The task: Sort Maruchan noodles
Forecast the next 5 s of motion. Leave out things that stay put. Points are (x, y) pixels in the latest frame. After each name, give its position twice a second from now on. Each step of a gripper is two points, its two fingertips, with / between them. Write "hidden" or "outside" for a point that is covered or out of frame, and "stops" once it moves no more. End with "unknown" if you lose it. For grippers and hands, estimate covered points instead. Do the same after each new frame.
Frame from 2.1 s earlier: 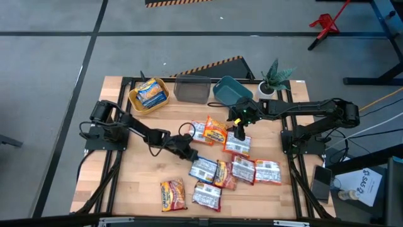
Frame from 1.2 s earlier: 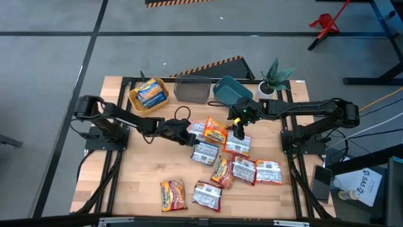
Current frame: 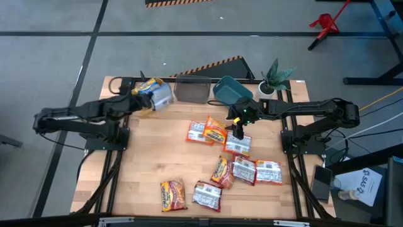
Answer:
blue noodle packet: (161, 96) (148, 84) (143, 84) (135, 85) (127, 89) (129, 95) (132, 101) (133, 103) (134, 103) (135, 102) (140, 104)
robot's left gripper: (153, 93)/(153, 93) (141, 83)/(141, 83) (139, 82)/(139, 82) (131, 85)/(131, 85) (122, 87)/(122, 87) (122, 92)/(122, 92) (123, 97)/(123, 97) (126, 98)/(126, 98) (126, 100)/(126, 100) (129, 96)/(129, 96) (135, 99)/(135, 99)

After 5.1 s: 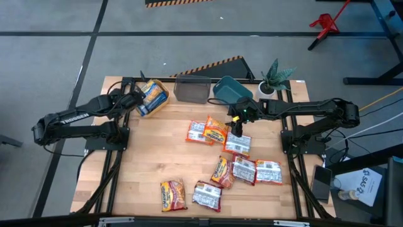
orange noodle packet: (215, 130) (215, 130) (215, 130) (215, 130) (215, 130) (216, 130) (217, 131) (216, 130) (214, 123) (211, 117) (210, 118)
robot's left gripper: (137, 101)/(137, 101) (133, 98)/(134, 98) (132, 94)/(135, 92) (137, 89)/(141, 87) (162, 84)/(164, 84) (166, 91)/(167, 91) (166, 91)/(167, 91) (165, 91)/(167, 91) (165, 92)/(167, 92) (185, 101)/(187, 103) (197, 111)/(198, 113)
robot's right gripper: (225, 124)/(228, 115) (225, 124)/(228, 115) (225, 124)/(227, 115) (221, 121)/(224, 113) (216, 125)/(218, 117) (213, 124)/(212, 116) (215, 128)/(213, 122) (215, 124)/(215, 124) (215, 117)/(215, 117) (213, 109)/(213, 109) (211, 112)/(211, 112)

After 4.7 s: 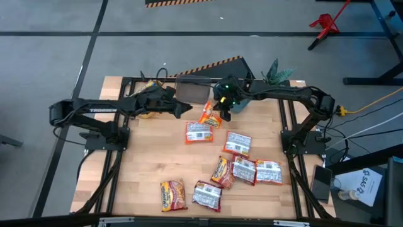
orange noodle packet: (211, 115) (210, 119) (209, 120) (207, 119) (208, 119) (207, 119) (205, 108) (195, 84) (191, 87) (189, 87) (188, 88)
robot's left gripper: (191, 106)/(193, 107) (199, 114)/(201, 116) (201, 117)/(203, 120) (200, 112)/(204, 115) (206, 113)/(210, 117) (206, 117)/(208, 118) (204, 103)/(205, 103) (188, 80)/(189, 80) (187, 83)/(188, 82) (186, 78)/(190, 77) (182, 69)/(185, 67)
robot's right gripper: (213, 110)/(213, 110) (211, 114)/(211, 114) (211, 114)/(211, 114) (209, 113)/(209, 113) (208, 113)/(208, 113) (206, 112)/(206, 112) (216, 89)/(216, 89) (225, 83)/(225, 83) (227, 88)/(227, 88) stops

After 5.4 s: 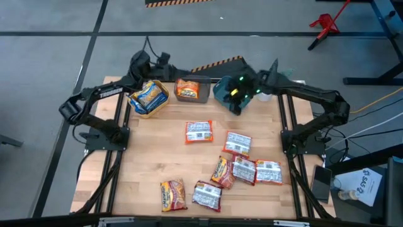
robot's left gripper: (190, 74)/(190, 73) (188, 119)/(192, 120) (180, 125)/(184, 124) (188, 129)/(191, 128) (188, 136)/(192, 135) (186, 138)/(190, 137) (186, 145)/(190, 144) (186, 140)/(190, 139) (185, 138)/(191, 136) (189, 139)/(193, 138) (192, 137)/(194, 136)
robot's right gripper: (223, 103)/(223, 100) (214, 122)/(217, 115) (214, 129)/(219, 125) (212, 127)/(216, 125) (209, 129)/(214, 127) (207, 135)/(212, 132) (205, 135)/(210, 132) (204, 135)/(209, 133) stops

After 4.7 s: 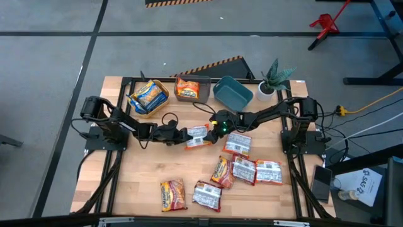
orange and white noodle packet: (198, 136) (200, 129) (204, 112) (206, 97) (204, 89) (200, 86) (196, 89) (196, 89) (195, 88) (193, 87) (192, 87)
robot's left gripper: (191, 139)/(193, 137) (194, 132)/(196, 130) (196, 111)/(197, 109) (200, 93)/(200, 91) (201, 82)/(201, 80) (195, 72)/(195, 72) (190, 61)/(190, 61) (185, 55)/(185, 55) stops
robot's right gripper: (202, 140)/(206, 137) (206, 131)/(209, 128) (211, 112)/(213, 109) (212, 105)/(216, 102) (215, 93)/(219, 90) (216, 90)/(220, 88) (213, 97)/(218, 94) (207, 89)/(208, 88) (205, 94)/(205, 94) (200, 88)/(200, 88) (196, 84)/(196, 84)

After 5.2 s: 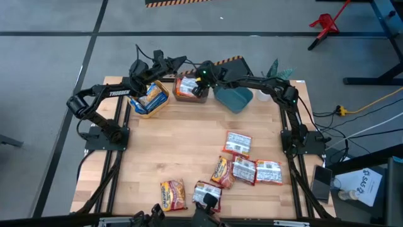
orange and white noodle packet: (237, 144) (237, 144) (237, 144) (237, 144) (237, 144) (237, 144) (232, 144) (230, 144) stops
robot's left gripper: (186, 57)/(186, 57) (187, 62)/(187, 62) (205, 99)/(204, 100) (210, 122)/(210, 125) (212, 134)/(214, 136) (211, 138)/(213, 140) (211, 139)/(214, 140) (213, 137)/(216, 138) (216, 146)/(218, 148) (217, 141)/(218, 143) (214, 141)/(218, 141)
robot's right gripper: (195, 83)/(195, 83) (204, 87)/(204, 87) (236, 114)/(241, 109) (243, 137)/(250, 135) (244, 141)/(251, 141) (243, 144)/(250, 145) (237, 144)/(243, 145) (234, 143)/(240, 143) (232, 142)/(239, 142) stops

